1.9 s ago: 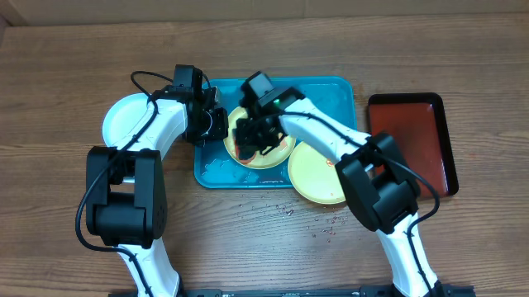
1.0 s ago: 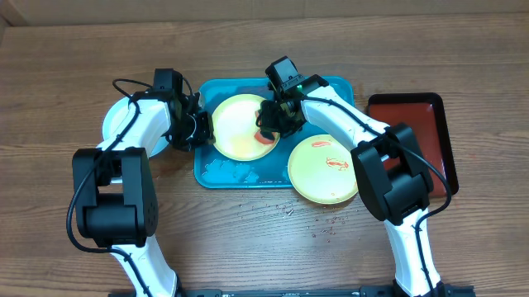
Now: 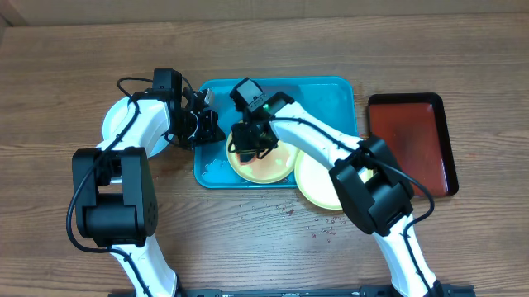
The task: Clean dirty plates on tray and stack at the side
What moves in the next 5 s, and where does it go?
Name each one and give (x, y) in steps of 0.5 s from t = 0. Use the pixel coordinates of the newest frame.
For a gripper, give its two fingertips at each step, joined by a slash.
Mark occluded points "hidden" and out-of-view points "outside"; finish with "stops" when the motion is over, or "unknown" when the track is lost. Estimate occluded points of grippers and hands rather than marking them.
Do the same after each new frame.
yellow plate: (263, 150) (279, 141) (275, 139) (272, 139) (268, 139) (263, 138) (261, 137) (258, 135) (255, 134) (248, 127) (228, 110)
orange sponge: (245, 153) (265, 139) (261, 139) (257, 139) (252, 140) (248, 140) (262, 136) (275, 132) (273, 134) (252, 143) (284, 87)
robot's left gripper: (224, 137)/(224, 137) (221, 140)/(230, 137) (229, 142)/(241, 140) (226, 138)/(234, 136) (221, 140)/(228, 137) (222, 134)/(232, 132) (232, 138)/(232, 137) (229, 137)/(229, 137) (222, 137)/(223, 137) (216, 132)/(216, 132) (194, 104)/(194, 104)
robot's right gripper: (246, 154)/(246, 154) (265, 139)/(265, 139) (258, 138)/(258, 138) (256, 138)/(256, 138) (246, 141)/(246, 141) (244, 140)/(244, 140) (245, 141)/(245, 141) (276, 131)/(276, 131) (269, 139)/(269, 139) (244, 151)/(244, 151) (283, 82)/(284, 82)

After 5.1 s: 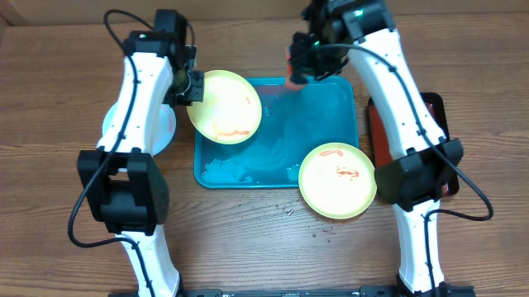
yellow plate: (224, 106) (220, 98) (217, 78) (211, 84) (206, 103) (170, 111) (134, 118) (139, 125) stops
orange sponge: (293, 73) (322, 70) (328, 72) (329, 74) stops
robot's left gripper: (189, 102)/(190, 102) (192, 87)/(192, 87) (200, 66)/(200, 66) (199, 61)/(199, 61) (182, 86)/(183, 86) (112, 105)/(112, 105) (103, 137)/(103, 137) (105, 134)/(121, 124) (235, 95)/(256, 97) (287, 134)/(305, 137) (297, 149)/(313, 151)
robot's right gripper: (295, 73)/(295, 73) (323, 68)/(324, 68) (327, 70)/(328, 70) (328, 72)/(329, 72) stops

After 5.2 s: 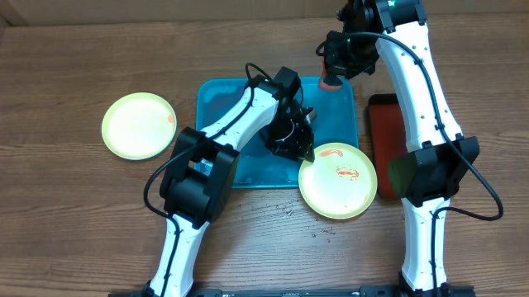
yellow plate: (337, 181) (327, 168) (289, 144) (280, 142) (280, 142) (280, 142) (280, 142) (280, 142) (280, 142) (282, 142) (278, 138)
orange sponge: (330, 77) (330, 77) (325, 85) (320, 91) stops
robot's left gripper: (299, 158)/(313, 159) (304, 158)/(305, 158) (253, 131)/(254, 131) (230, 128)/(255, 132) (227, 140)/(253, 139) (240, 132)/(264, 130) (245, 162)/(261, 153) (251, 162)/(258, 156) (249, 168)/(257, 162) (252, 167)/(256, 164) (250, 155)/(250, 155)
robot's right gripper: (328, 75)/(331, 75) (328, 75)/(331, 76) (322, 83)/(325, 83) (318, 89)/(320, 89) stops

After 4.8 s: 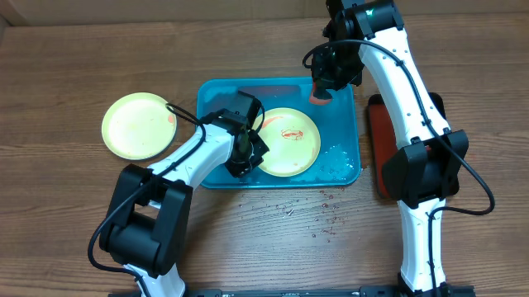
yellow plate: (284, 142) (271, 138) (263, 145) (257, 144) (259, 144) (260, 145) (261, 143) (260, 142) (261, 147) (263, 144) (260, 141)
orange sponge: (320, 92) (314, 96) (295, 113) (284, 133) (273, 147) (268, 149) (273, 147) (274, 143) (265, 157) (286, 143) (263, 138)
robot's left gripper: (255, 163)/(255, 163) (233, 148)/(233, 148) (224, 148)/(224, 148) (223, 145)/(223, 145) (225, 140)/(225, 140) (224, 144)/(224, 144) stops
robot's right gripper: (318, 89)/(321, 90) (313, 89)/(316, 90) (292, 117)/(294, 117) (275, 129)/(276, 129) (276, 148)/(276, 148) (252, 151)/(253, 151) (285, 143)/(285, 143) (260, 142)/(261, 142) (268, 158)/(268, 158) (289, 139)/(289, 139) (253, 133)/(254, 132)

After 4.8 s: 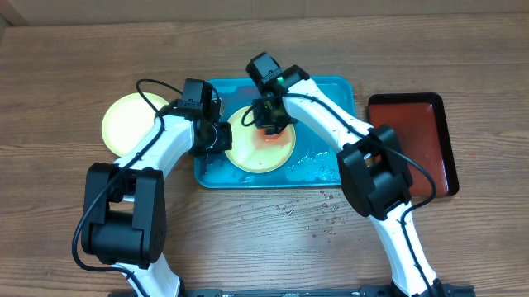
orange sponge: (271, 130) (251, 148) (268, 159) (283, 140) (282, 143) (281, 146) (275, 138) (264, 126) (277, 111) (302, 83) (307, 86)
robot's left gripper: (225, 146)/(225, 146) (225, 147)/(225, 147) (225, 147)/(225, 147) (225, 147)/(225, 147) (224, 147)/(224, 147) (224, 147)/(224, 147) (225, 147)/(225, 147) (224, 147)/(225, 147) (222, 148)/(232, 147) (232, 151)/(238, 151) (227, 150)/(227, 150)
robot's right gripper: (271, 128)/(272, 128) (248, 148)/(249, 148) (266, 160)/(267, 160) (283, 138)/(283, 138) (244, 138)/(245, 137) (256, 163)/(256, 163) (284, 136)/(284, 136) (257, 131)/(257, 131) (274, 106)/(274, 106) (303, 84)/(303, 84) (306, 87)/(307, 87)

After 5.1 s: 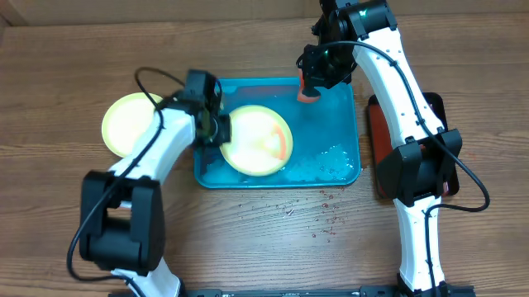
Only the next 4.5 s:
yellow plate: (255, 140) (225, 98) (218, 89) (210, 80) (207, 74) (213, 78) (203, 94) (155, 113) (138, 125) (138, 125)
robot's left gripper: (221, 139)/(221, 139) (186, 91)/(186, 91) (190, 83)/(190, 83) (185, 81)/(185, 81) (185, 78)/(185, 78) (185, 77)/(186, 77) (186, 95)/(186, 95) (109, 120)/(109, 120) (105, 141)/(105, 141) (98, 146)/(118, 130)

